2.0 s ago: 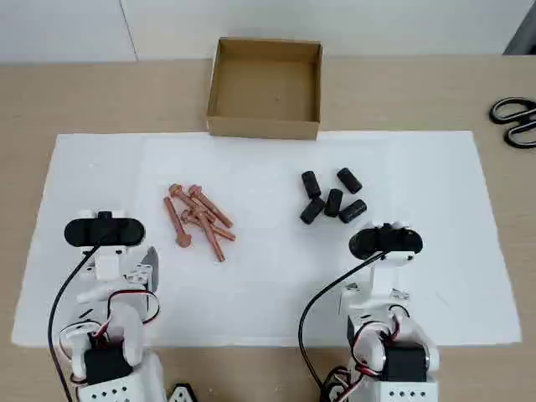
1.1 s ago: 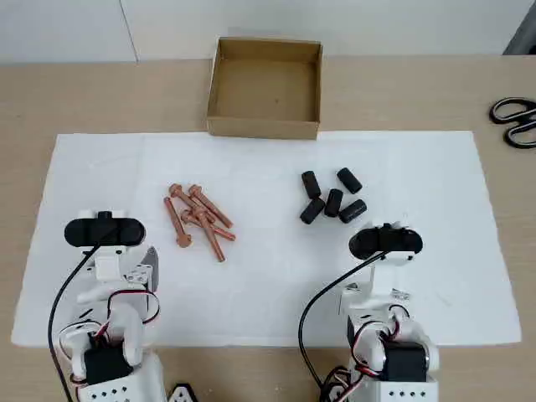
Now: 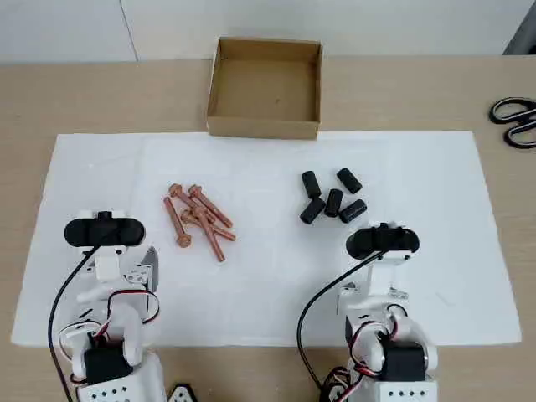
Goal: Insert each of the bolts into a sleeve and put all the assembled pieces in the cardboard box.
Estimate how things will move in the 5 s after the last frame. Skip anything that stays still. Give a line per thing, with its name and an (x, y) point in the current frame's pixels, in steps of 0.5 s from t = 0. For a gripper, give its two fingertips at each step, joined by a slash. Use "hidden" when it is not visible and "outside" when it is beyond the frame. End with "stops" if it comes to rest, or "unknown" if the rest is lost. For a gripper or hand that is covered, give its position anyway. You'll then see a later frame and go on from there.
left gripper: (152, 246)/(148, 247) (152, 246)/(148, 247) (152, 246)/(148, 247) (152, 246)/(148, 247) (152, 246)/(148, 247) (152, 246)/(148, 247) (150, 243)/(146, 243) (144, 233)/(139, 234) (139, 215)/(133, 215) (137, 197)/(131, 195) (139, 199)/(132, 195)
right gripper: (368, 224)/(374, 224) (378, 215)/(391, 218) (389, 205)/(407, 212) (411, 182)/(447, 190) (407, 159)/(448, 165) (371, 174)/(402, 176) (358, 186)/(386, 187) (348, 179)/(377, 177) (341, 175)/(370, 170) (338, 180)/(366, 171) (336, 183)/(361, 174)

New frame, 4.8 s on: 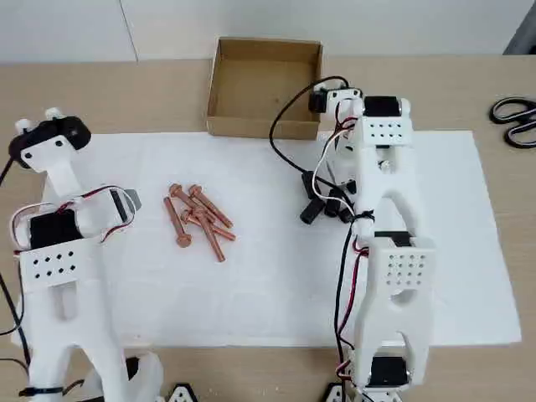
black sleeve: (349, 180) (349, 180) (351, 180) (363, 180) (376, 179) (377, 215) (374, 230) (374, 231) (373, 232) (372, 234) (377, 230)
right gripper: (337, 184)/(363, 173) (336, 182)/(358, 174) (343, 181)/(358, 174) (355, 180)/(371, 174) (367, 179)/(384, 173) (369, 214)/(386, 210) (365, 228)/(383, 224) (364, 229)/(382, 225) (363, 230)/(382, 227) (362, 232)/(383, 228) (368, 231)/(386, 227)

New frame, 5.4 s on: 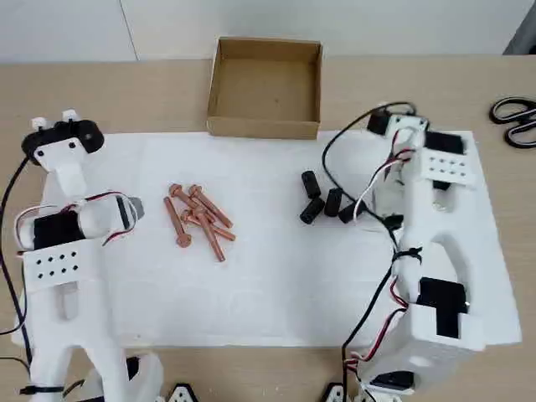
black sleeve: (393, 218) (401, 213) (410, 209) (415, 206) stops
copper-colored bolt: (209, 234) (213, 236) (216, 238) (217, 241) (215, 244) (215, 244) (214, 243) (214, 243) (211, 241) (207, 239) (157, 226)
left gripper: (142, 203)/(136, 201) (167, 208)/(156, 206) (191, 212)/(176, 210) (217, 219)/(194, 217) (234, 228)/(204, 225) (232, 232)/(206, 228) (227, 232)/(207, 229) (221, 232)/(208, 231) (217, 229)/(207, 228) (214, 225)/(204, 224) (163, 211)/(152, 210)
right gripper: (384, 216)/(402, 214) (392, 211)/(411, 211) (400, 206)/(419, 207) (405, 203)/(425, 204) stops

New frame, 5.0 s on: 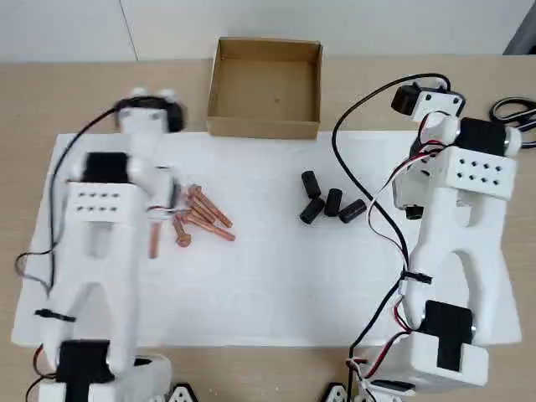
black sleeve: (415, 206) (413, 209) (412, 213) (410, 216) (413, 208) (436, 173) hidden hidden (318, 224) (303, 225) (303, 226)
copper-colored bolt: (157, 226) (148, 238) (139, 249) (131, 260) (117, 240) (125, 206) (167, 165) (211, 146) (264, 146) (290, 159) (292, 169)
left gripper: (163, 211)/(152, 210) (155, 224)/(143, 223) (146, 236)/(134, 236) (137, 249)/(126, 249) (123, 225)/(111, 225) (134, 188)/(121, 186) (176, 152)/(162, 151) (219, 135)/(205, 135) (273, 134)/(259, 134) (298, 149)/(284, 148) (300, 158)/(286, 157)
right gripper: (405, 203)/(425, 204) (403, 206)/(423, 207) (401, 209)/(422, 210) (399, 212)/(420, 214) (403, 204)/(423, 206) (425, 173)/(447, 173) (366, 201)/(385, 196) (318, 219)/(337, 213) (307, 223)/(327, 217) (293, 227)/(312, 220) (293, 228)/(312, 221)

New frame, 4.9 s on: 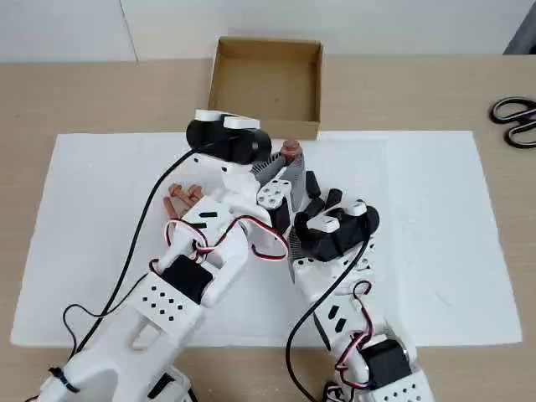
black sleeve: (303, 225) (302, 227) hidden hidden hidden hidden hidden (299, 228) hidden hidden (323, 224)
copper-colored bolt: (291, 167) (296, 179) (295, 181) (294, 182) (294, 190) (294, 205) (296, 215) (299, 216) hidden hidden (323, 219)
left gripper: (299, 155)/(285, 155) (304, 168)/(290, 168) (303, 170)/(289, 168) (302, 171)/(288, 170) (303, 179)/(288, 179) (303, 195)/(288, 194) (311, 208)/(289, 204) (325, 210)/(289, 204) (330, 204)/(284, 195) (311, 194)/(259, 182) (224, 187)/(177, 186)
right gripper: (293, 228)/(312, 220) (293, 230)/(312, 222) (288, 232)/(306, 224) (286, 234)/(304, 225) (291, 231)/(308, 223) (290, 232)/(307, 224) (290, 232)/(307, 224) (291, 231)/(308, 223) (291, 230)/(309, 223) (293, 230)/(312, 223) (312, 221)/(333, 218)

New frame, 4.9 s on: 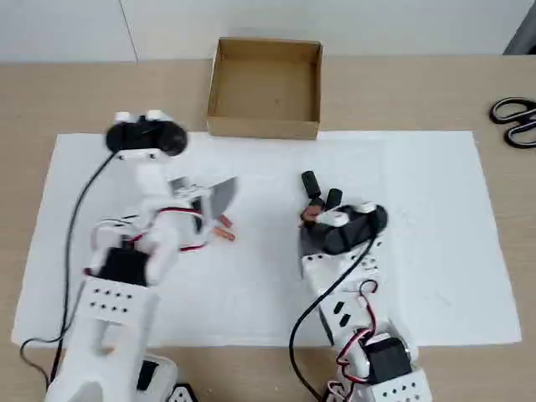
black sleeve: (312, 230) (367, 197) hidden hidden hidden hidden hidden (285, 85) stops
copper-colored bolt: (312, 225) (367, 193) hidden hidden hidden hidden hidden (281, 80) stops
left gripper: (237, 178)/(188, 178) (174, 223)/(136, 218) (174, 223)/(136, 218) (174, 223)/(136, 218) (175, 224)/(136, 219) (175, 226)/(136, 221) (175, 226)/(137, 221) (175, 226)/(137, 221) (175, 227)/(137, 222) (176, 230)/(137, 225) (176, 232)/(138, 227)
right gripper: (301, 229)/(322, 224) (354, 191)/(379, 190) (313, 111)/(333, 108) (279, 49)/(296, 44) (274, 58)/(295, 52) (269, 67)/(294, 60) (278, 47)/(322, 28) (338, 57)/(390, 47) (381, 41)/(439, 40) (362, 98)/(410, 95) (342, 154)/(380, 150)

